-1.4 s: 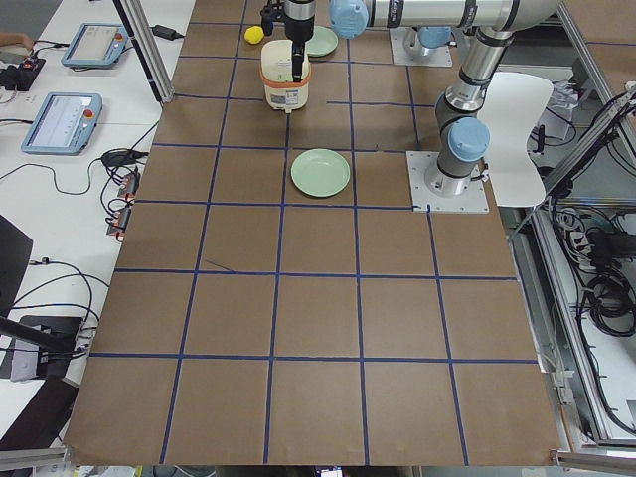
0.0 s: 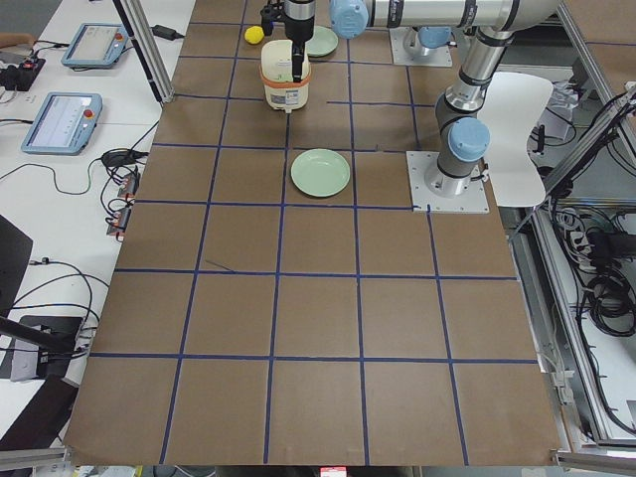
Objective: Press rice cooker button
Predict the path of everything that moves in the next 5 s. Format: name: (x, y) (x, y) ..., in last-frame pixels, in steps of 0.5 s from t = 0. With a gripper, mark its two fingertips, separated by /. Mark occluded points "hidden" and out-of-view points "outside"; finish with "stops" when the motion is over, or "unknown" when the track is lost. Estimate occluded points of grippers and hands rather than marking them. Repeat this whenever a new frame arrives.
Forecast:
left gripper: outside outside outside outside outside outside outside outside (276, 17)/(278, 17) (276, 26)/(278, 26) (276, 32)/(278, 32)

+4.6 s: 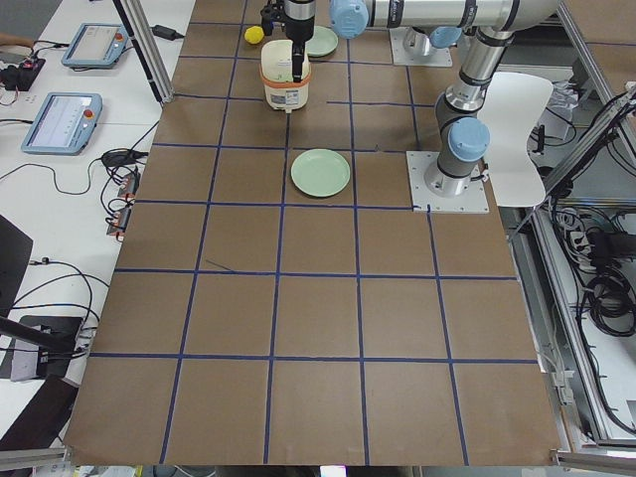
left gripper: (276, 27)/(278, 27) (276, 33)/(278, 33) (276, 40)/(278, 40) (277, 43)/(279, 43) (278, 44)/(280, 44) (279, 45)/(281, 45) (279, 34)/(281, 34) (279, 24)/(281, 24) (279, 17)/(281, 17) outside outside

